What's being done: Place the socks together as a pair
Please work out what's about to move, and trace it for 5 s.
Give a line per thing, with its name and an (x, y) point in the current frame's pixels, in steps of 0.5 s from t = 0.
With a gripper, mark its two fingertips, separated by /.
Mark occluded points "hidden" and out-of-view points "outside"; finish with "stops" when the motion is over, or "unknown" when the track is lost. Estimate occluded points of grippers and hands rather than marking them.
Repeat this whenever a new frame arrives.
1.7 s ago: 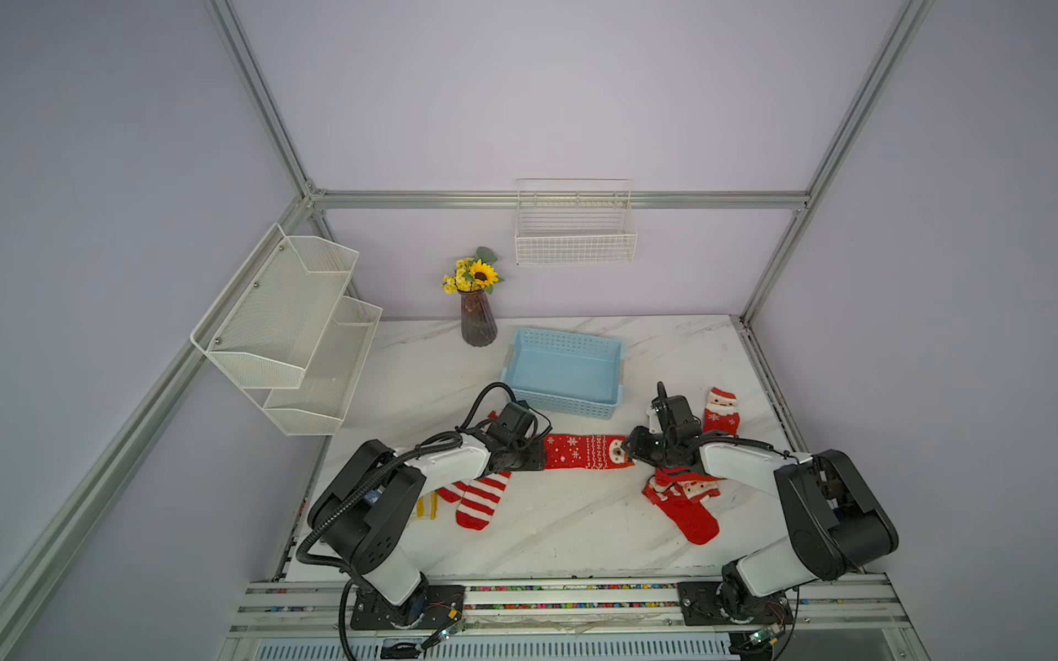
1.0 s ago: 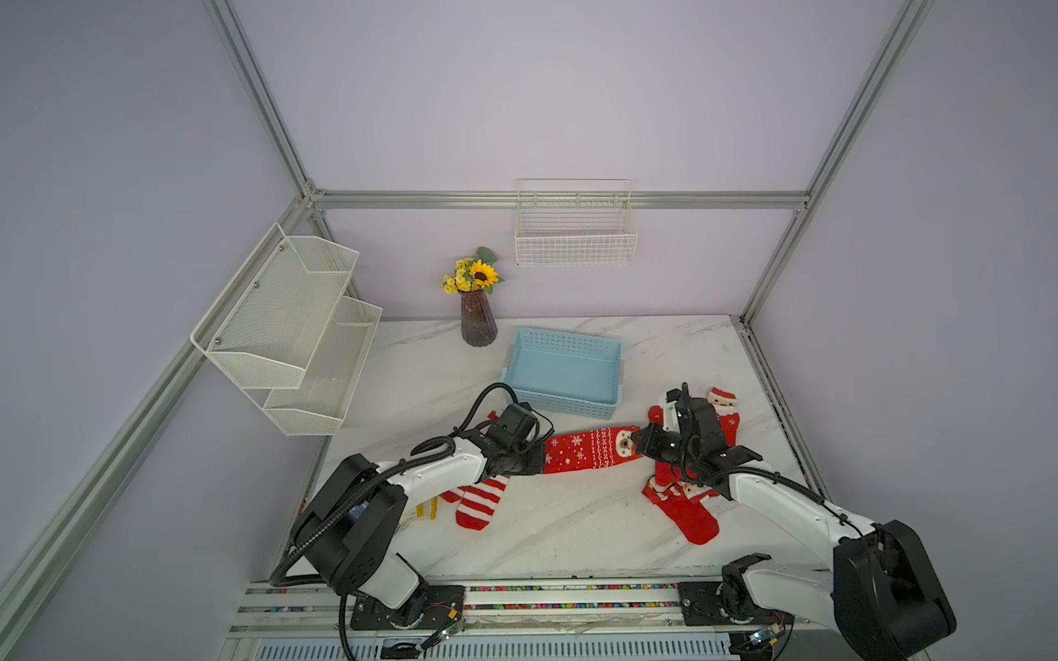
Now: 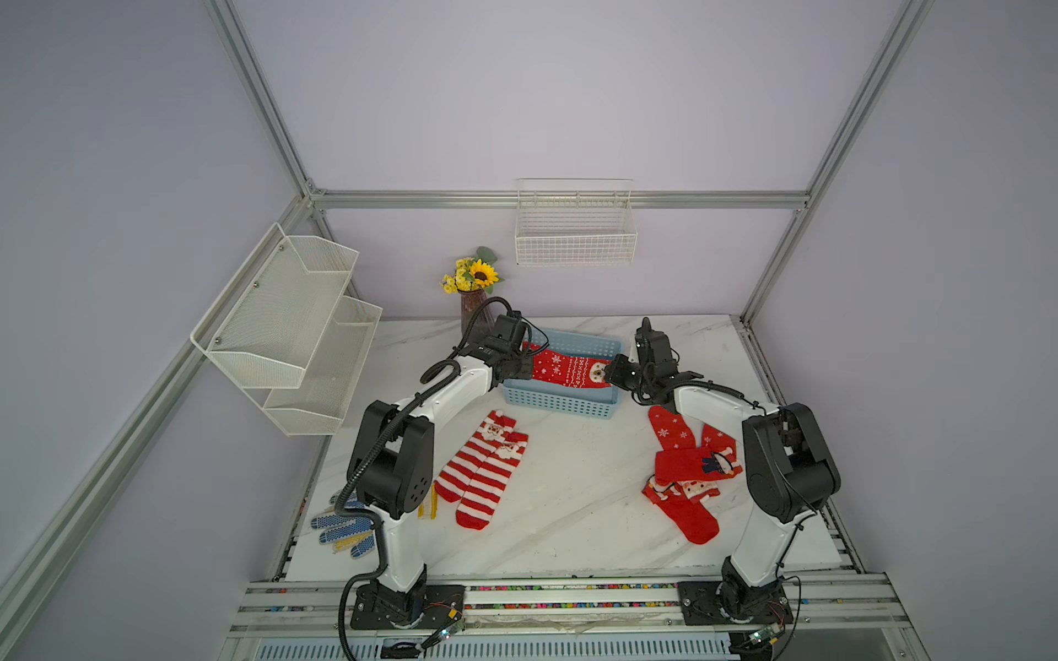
red and white striped sock: (486, 478) (486, 478) (486, 478) (486, 478) (486, 478) (486, 478) (525, 479) (551, 492) (554, 488) stops
red and white striped sock: (474, 458) (474, 458) (474, 458) (474, 458) (474, 458) (474, 458) (496, 452) stops
robot's left gripper: (519, 362)/(520, 362) (499, 348)/(537, 353) (487, 394)/(525, 390) (470, 455)/(507, 442) (459, 460)/(494, 444) (465, 465)/(498, 448) (479, 468)/(509, 453) (510, 473)/(537, 462) (537, 492)/(546, 489) (543, 498)/(545, 497) (530, 476)/(533, 476)
robot's right gripper: (605, 369)/(606, 369) (599, 352)/(620, 362) (579, 385)/(600, 391) (525, 451)/(544, 455) (518, 444)/(532, 450) (521, 445)/(523, 446) (553, 441)/(553, 441) (588, 450)/(604, 458) (585, 447)/(587, 447) (593, 453)/(593, 453) (619, 468)/(619, 468)

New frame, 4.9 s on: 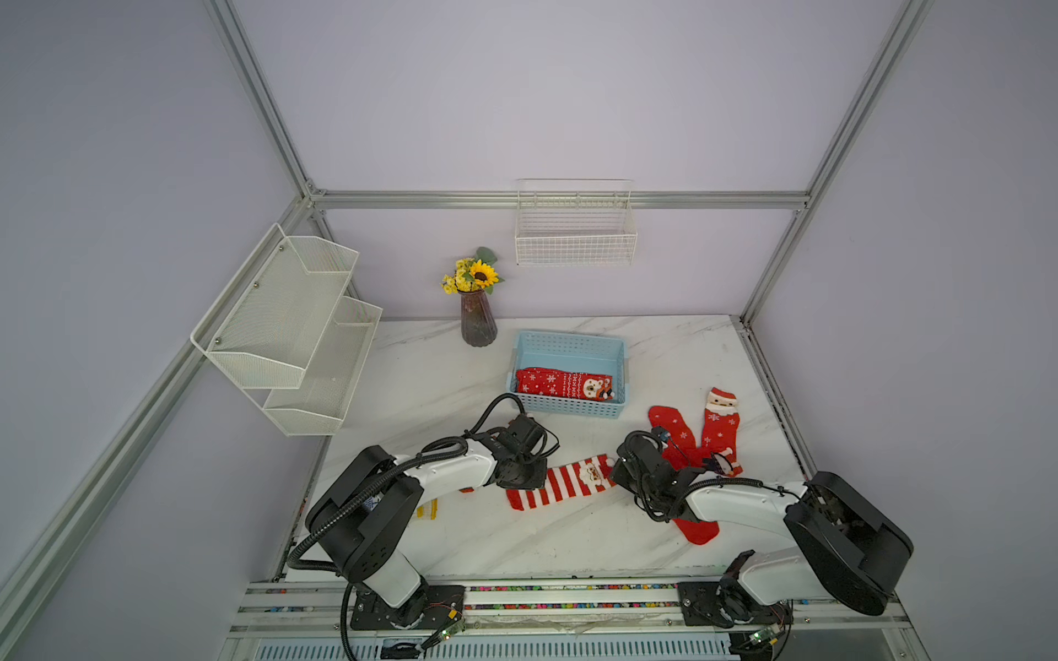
red and white striped sock: (499, 451) (499, 451) (499, 451) (499, 451) (498, 451) (490, 454) (482, 456) (479, 457) (483, 456) (497, 451) (511, 446)
robot's left gripper: (536, 480)/(538, 480) (506, 445)/(531, 444) (461, 473)/(483, 463) (454, 492)/(472, 479) (462, 484)/(463, 483) (448, 472)/(449, 471) (446, 474)/(448, 474) (448, 474)/(449, 473) (444, 473)/(446, 472) (443, 471)/(444, 470) (467, 459)/(469, 459)
robot's right gripper: (620, 468)/(620, 468) (611, 451)/(611, 451) (605, 444)/(605, 444) (599, 445)/(599, 445) (589, 441)/(589, 441) (529, 447)/(533, 447) (508, 452)/(518, 452) (502, 440)/(514, 440) (493, 438)/(506, 439) (499, 437)/(499, 437) (551, 418)/(551, 418)

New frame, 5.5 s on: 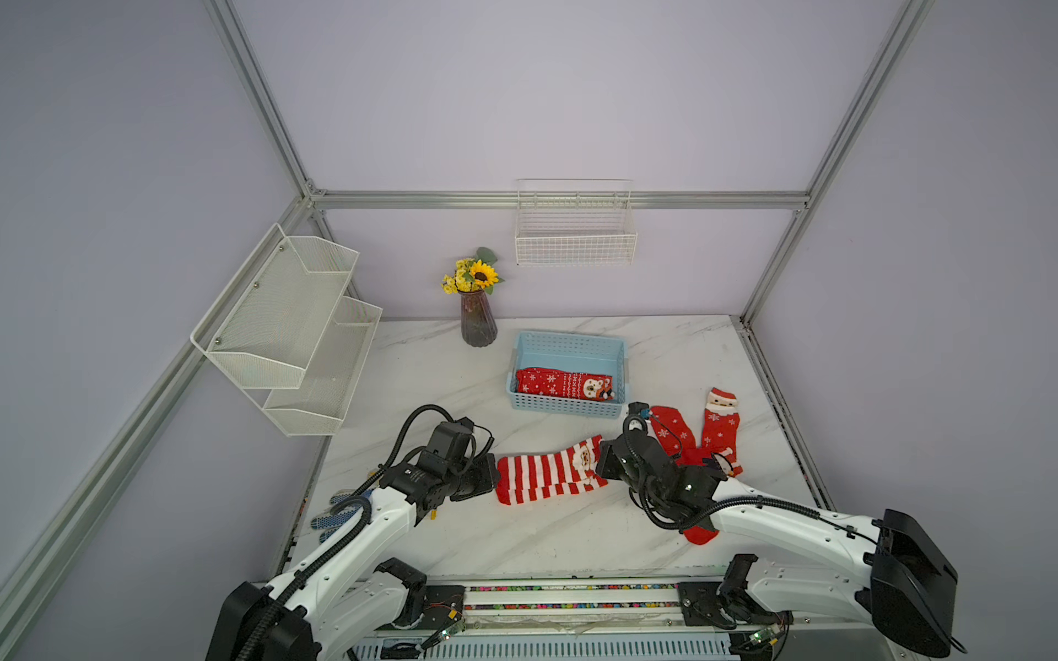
red and white striped sock: (550, 481) (550, 481) (550, 481) (550, 481) (552, 478) (552, 478) (550, 479) (553, 432) (575, 367) (570, 375) (567, 382)
red and white striped sock: (550, 468) (550, 476) (550, 478) (550, 478) (552, 478) (552, 478) (550, 479) (553, 432) (575, 367) (570, 375) (567, 382)
robot's left gripper: (499, 476)/(501, 476) (502, 483)/(503, 483) (502, 483)/(503, 483) (503, 482)/(504, 481) (490, 499)/(514, 488) (493, 496)/(514, 486) (496, 496)/(500, 494) (507, 442)/(508, 441) (529, 359)/(530, 359) (528, 369)/(529, 369) (521, 373)/(531, 373)
robot's right gripper: (601, 446)/(601, 446) (605, 460)/(605, 460) (601, 460)/(601, 460) (601, 457)/(601, 457) (596, 460)/(611, 464) (593, 463)/(608, 467) (595, 467)/(596, 467) (596, 429)/(597, 429) (616, 362)/(617, 362) (620, 371)/(621, 371) (608, 372)/(614, 374)

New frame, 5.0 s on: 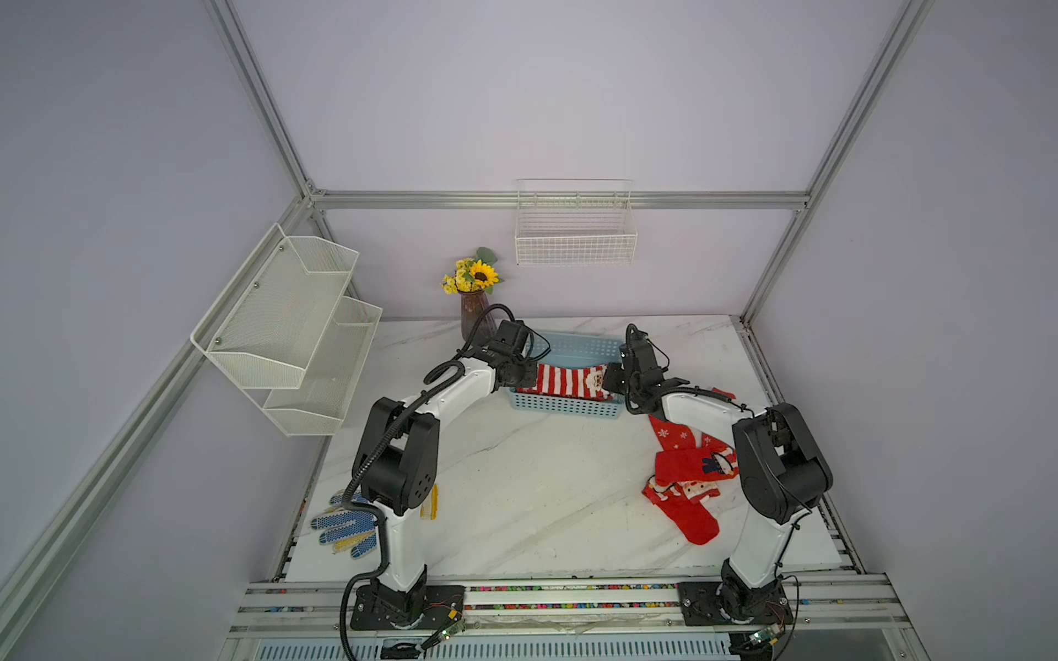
red Santa snowflake sock: (683, 453) (683, 453) (683, 453) (683, 453) (683, 453) (680, 454) (678, 456) (678, 456) (678, 456) (673, 450) (668, 427)
red penguin sock: (696, 464) (696, 464) (696, 464) (696, 464) (696, 464) (696, 466) (695, 468) (694, 469) (694, 468) (691, 461) (683, 444)
red penguin sock: (681, 509) (681, 509) (681, 509) (681, 509) (681, 509) (682, 512) (685, 514) (686, 516) (685, 514) (681, 506) (669, 489)
robot's left gripper: (521, 373)/(531, 373) (511, 351)/(550, 350) (508, 431)/(541, 423) (514, 453)/(547, 445) (511, 457)/(545, 448) (510, 457)/(544, 448) (504, 459)/(538, 449) stops
robot's right gripper: (608, 372)/(614, 374) (628, 351)/(649, 358) (672, 400)/(688, 413) (667, 402)/(682, 415) (663, 399)/(679, 409) (659, 401)/(673, 408) (651, 408)/(670, 415) (652, 402)/(674, 411) (646, 419)/(661, 425) (659, 417)/(659, 417) (663, 395)/(663, 395)

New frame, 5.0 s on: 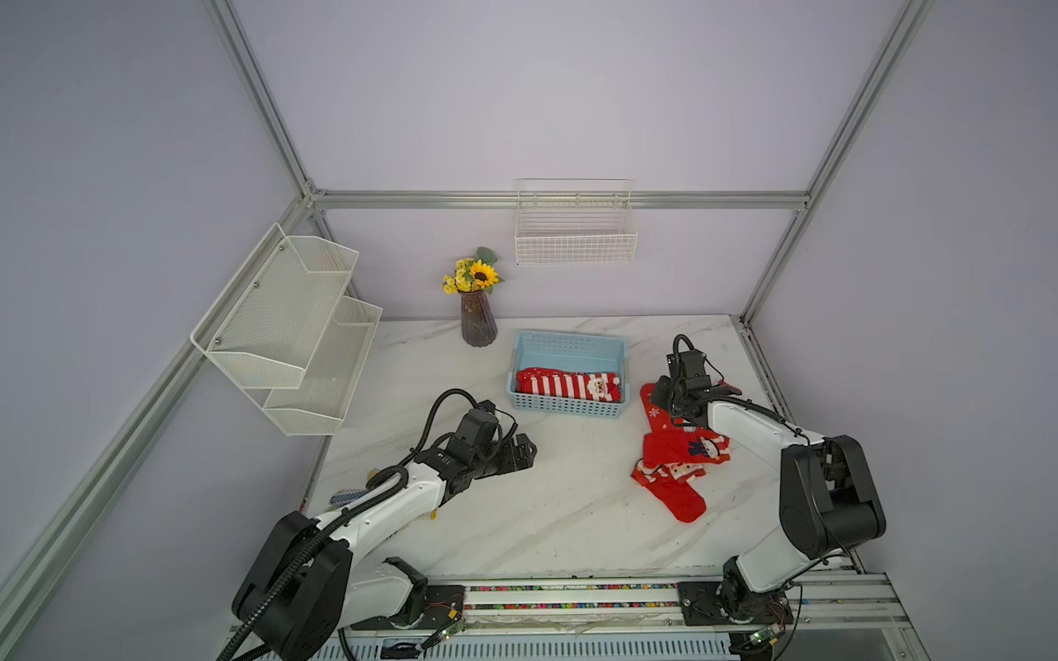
red Santa snowflake sock: (668, 431) (669, 368) (671, 364) (634, 391) (575, 447) (530, 486) (527, 487) (527, 487) (560, 430) (578, 420) (553, 452)
red Santa snowflake sock: (714, 423) (703, 395) stops
red penguin sock: (684, 448) (663, 389) stops
red penguin sock: (670, 491) (660, 458) (660, 456) (660, 456) hidden hidden hidden (660, 456) (660, 456) (660, 456) hidden
robot's left gripper: (501, 459)/(536, 449) (501, 459)/(536, 450) (501, 458)/(536, 449) (499, 450)/(533, 441) (492, 454)/(526, 443) (466, 453)/(503, 438) (472, 464)/(509, 450) (474, 463)/(510, 450) (488, 459)/(521, 446) (490, 456)/(523, 444) (464, 454)/(497, 439)
robot's right gripper: (663, 396)/(663, 396) (679, 346)/(679, 346) (677, 332)/(677, 332) (650, 375)/(650, 375) (586, 425)/(586, 425) (535, 448)/(554, 443) (549, 469)/(564, 467) (553, 475)/(561, 474) (570, 423)/(570, 423) (585, 402)/(585, 402) (543, 416)/(543, 416)

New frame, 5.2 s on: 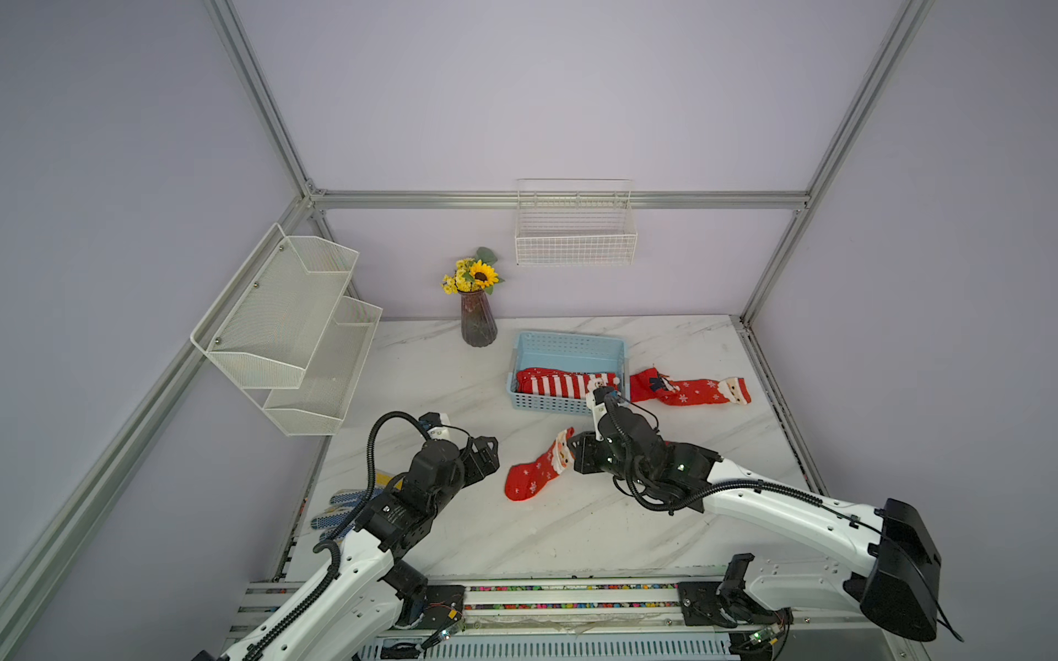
red Santa snowflake sock: (541, 468) (572, 479) stops
red Santa snowflake sock: (703, 392) (703, 392) (703, 392) (703, 392) (703, 392) (703, 392) (703, 392) (714, 388) (724, 381) (728, 374) (726, 383)
robot's left gripper: (462, 457)/(496, 441) (479, 466)/(511, 452) (498, 468)/(528, 457) (507, 466)/(536, 459) (514, 468)/(541, 462) (515, 467)/(542, 461) (517, 469)/(542, 464) (519, 472)/(543, 468) (518, 470)/(541, 467) (513, 467)/(536, 466) (505, 474)/(527, 470)
robot's right gripper: (568, 442)/(570, 442) (638, 394)/(662, 403) (711, 363)/(731, 377) (715, 350)/(735, 360) (729, 367)/(745, 375) (736, 378)/(748, 384) (734, 380)/(743, 385) (751, 378)/(751, 378) (780, 334)/(780, 334) (787, 322)/(787, 322) (741, 360)/(741, 360)

